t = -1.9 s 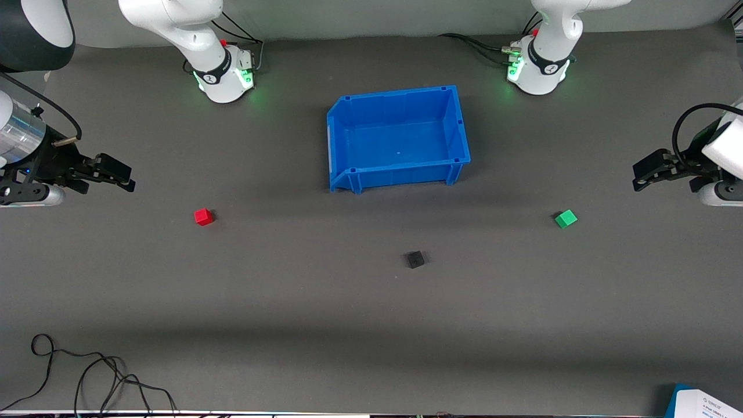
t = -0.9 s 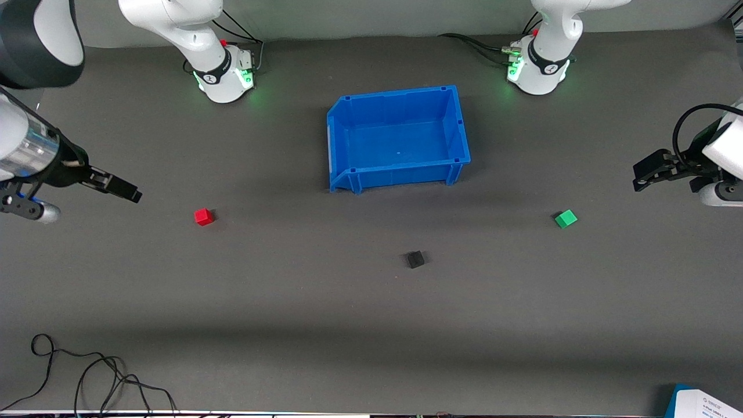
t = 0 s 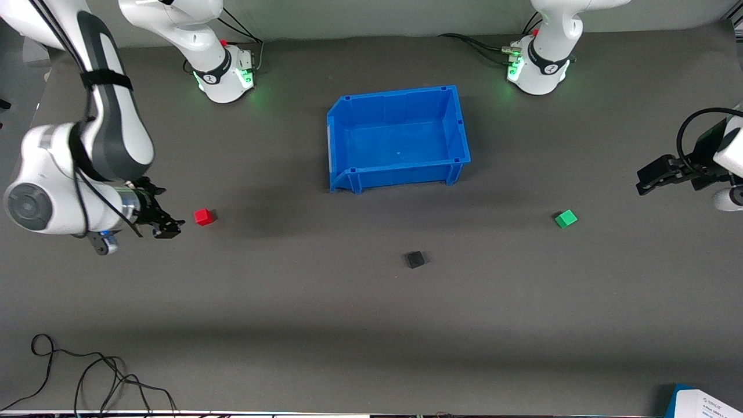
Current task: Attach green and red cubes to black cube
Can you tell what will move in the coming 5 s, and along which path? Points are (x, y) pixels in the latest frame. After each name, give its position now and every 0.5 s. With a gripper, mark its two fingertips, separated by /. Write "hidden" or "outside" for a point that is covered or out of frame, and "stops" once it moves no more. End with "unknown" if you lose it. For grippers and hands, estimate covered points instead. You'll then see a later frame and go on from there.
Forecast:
red cube: (204, 217) (204, 217) (205, 217) (205, 216) (202, 215) (207, 224) (268, 243) (317, 272) (370, 275) (396, 269) (403, 264)
robot's left gripper: (641, 190)/(692, 186) (650, 195)/(700, 188) (680, 179)/(724, 162) (673, 198)/(693, 163) (673, 223)/(673, 182) (645, 235)/(638, 198) (619, 242)/(604, 211) (607, 237)/(589, 209) (589, 229)/(573, 202) (580, 230)/(565, 204) (573, 230)/(560, 204)
robot's right gripper: (164, 193)/(181, 222) (190, 203)/(203, 229) (197, 200)/(211, 223) (196, 203)/(208, 225) (197, 207)/(205, 223) (200, 219)/(205, 230) (270, 233)/(274, 247) (311, 267)/(313, 281) (368, 269)/(369, 283) (395, 266)/(396, 279) (400, 259)/(401, 272)

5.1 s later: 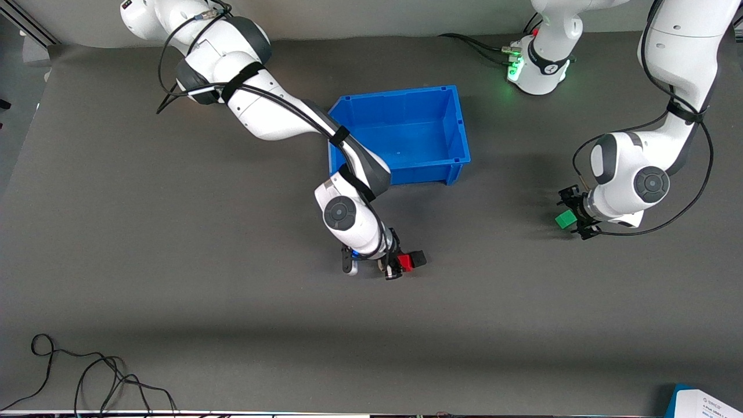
green cube: (565, 218) (567, 219) (569, 227) (528, 240) (463, 243) (442, 252) (436, 255) stops
robot's left gripper: (573, 230)/(560, 205) (570, 225)/(564, 213) (573, 233)/(567, 222) (532, 248)/(528, 235) (469, 251)/(468, 239) (444, 262)/(444, 250) (437, 268)/(438, 256) (432, 269)/(433, 250) (451, 281)/(454, 248) (526, 281)/(530, 241) (611, 252)/(622, 209)
robot's right gripper: (402, 257)/(402, 270) (402, 254)/(403, 267) (401, 255)/(402, 267) (401, 255)/(402, 268) (401, 255)/(402, 268) (401, 255)/(402, 268) (401, 255)/(402, 268) (398, 252)/(399, 271) (396, 250)/(397, 281) (352, 242)/(362, 274) (282, 232)/(302, 263)

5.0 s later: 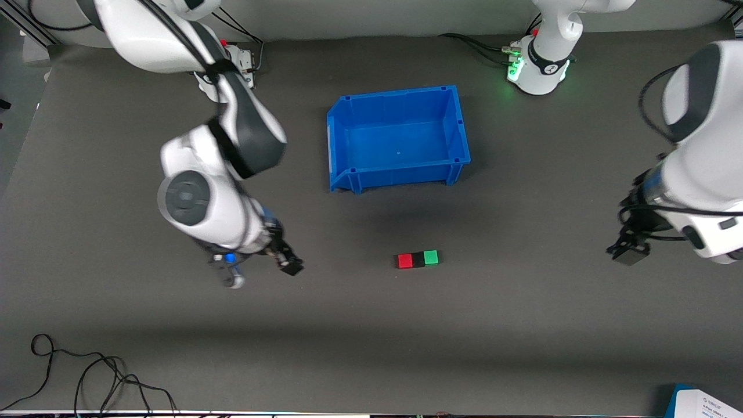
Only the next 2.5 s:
robot's left gripper: (613, 251)/(625, 208) (669, 217)/(700, 180) (671, 202)/(708, 170) (650, 209)/(690, 186) (650, 199)/(704, 198) (648, 194)/(703, 197)
robot's right gripper: (279, 231)/(299, 262) (207, 220)/(233, 245) (140, 206)/(172, 220) (109, 208)/(147, 213) (110, 203)/(150, 206) (107, 201)/(148, 203)

